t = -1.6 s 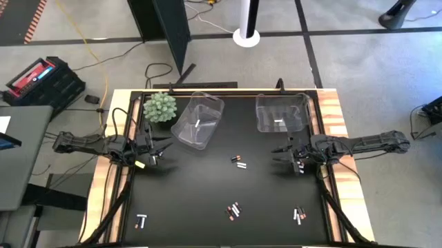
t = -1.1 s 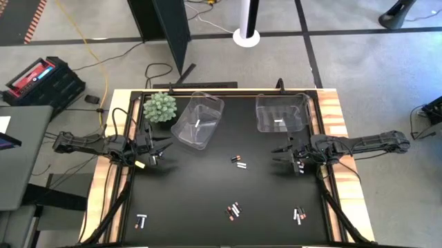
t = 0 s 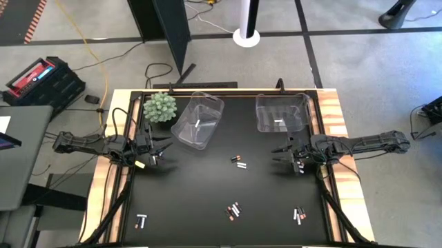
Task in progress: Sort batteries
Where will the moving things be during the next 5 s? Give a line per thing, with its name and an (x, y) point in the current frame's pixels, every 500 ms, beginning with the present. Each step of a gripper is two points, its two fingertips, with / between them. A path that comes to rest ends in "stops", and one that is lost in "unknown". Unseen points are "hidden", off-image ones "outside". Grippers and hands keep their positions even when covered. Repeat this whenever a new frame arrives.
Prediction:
left gripper: (173, 143)/(171, 137) (173, 143)/(172, 137) (172, 141)/(170, 137) (164, 135)/(162, 130) (171, 122)/(169, 117) (190, 115)/(188, 112) (197, 112)/(194, 109) (196, 110)/(190, 107) (195, 111)/(188, 107) (195, 115)/(187, 110) (193, 122)/(184, 116)

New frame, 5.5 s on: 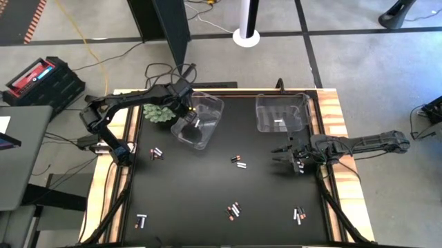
clear plastic container: (198, 121) (197, 122) (209, 116) (215, 117) (215, 109) (213, 112) stops
left gripper: (193, 123)/(186, 118) (192, 120)/(190, 119) (199, 114)/(197, 113) (205, 117)/(202, 117) (205, 109)/(203, 108) (202, 111)/(200, 110) (203, 112)/(201, 111) (205, 112)/(198, 111) (206, 113)/(197, 112) (206, 114)/(197, 113) (207, 134)/(199, 134)

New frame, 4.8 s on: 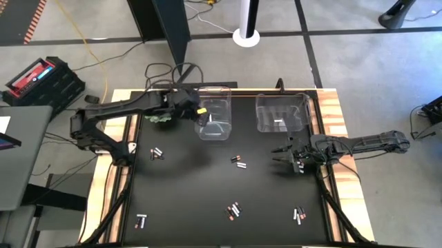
left gripper: (207, 125)/(198, 125) (207, 146)/(200, 147) (207, 152)/(200, 153) (209, 161)/(203, 161) (197, 150)/(193, 149) (186, 140)/(184, 137) (178, 134)/(177, 131) (174, 136)/(173, 134) (173, 139)/(172, 137) stops
right gripper: (271, 152)/(272, 159) (271, 152)/(272, 159) (270, 152)/(271, 158) (273, 138)/(273, 145) (273, 135)/(273, 141) (274, 131)/(274, 138) (278, 131)/(278, 139) (288, 137)/(287, 145) (287, 133)/(287, 141) (286, 126)/(286, 134) (284, 125)/(284, 131)

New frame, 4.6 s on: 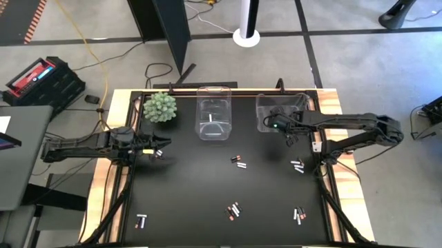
clear plastic container: (282, 114) (277, 116) (272, 118) (268, 119) (266, 117) (264, 115) (257, 114) (251, 113) stops
right gripper: (286, 125)/(286, 133) (283, 125)/(283, 131) (280, 125)/(281, 129) (277, 123)/(279, 125) (276, 117)/(278, 118) (275, 111)/(277, 112) (268, 109)/(270, 110) (262, 109)/(264, 110) (263, 109)/(265, 110) (262, 108)/(267, 110) (265, 106)/(272, 107)

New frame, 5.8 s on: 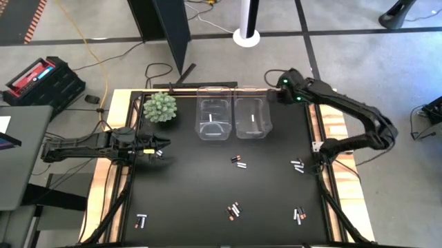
right gripper: (272, 101)/(280, 103) (291, 107)/(298, 110) (291, 115)/(298, 118) (289, 124)/(296, 129) (287, 136)/(292, 142) (287, 147)/(290, 154) (290, 157)/(292, 164) (293, 160)/(294, 167) stops

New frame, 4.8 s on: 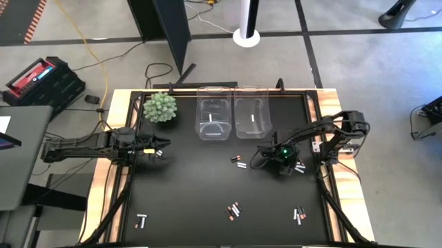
white battery: (296, 163) (291, 163) (285, 162) hidden hidden hidden hidden hidden hidden hidden (252, 113)
right gripper: (295, 161)/(294, 166) (291, 161)/(290, 165) (284, 160)/(283, 164) (280, 153)/(279, 157) (266, 132)/(267, 136) (256, 115)/(256, 119) (250, 109)/(250, 113) (250, 111)/(249, 117) (256, 110)/(256, 117) (270, 109)/(271, 116) (284, 108)/(287, 114)

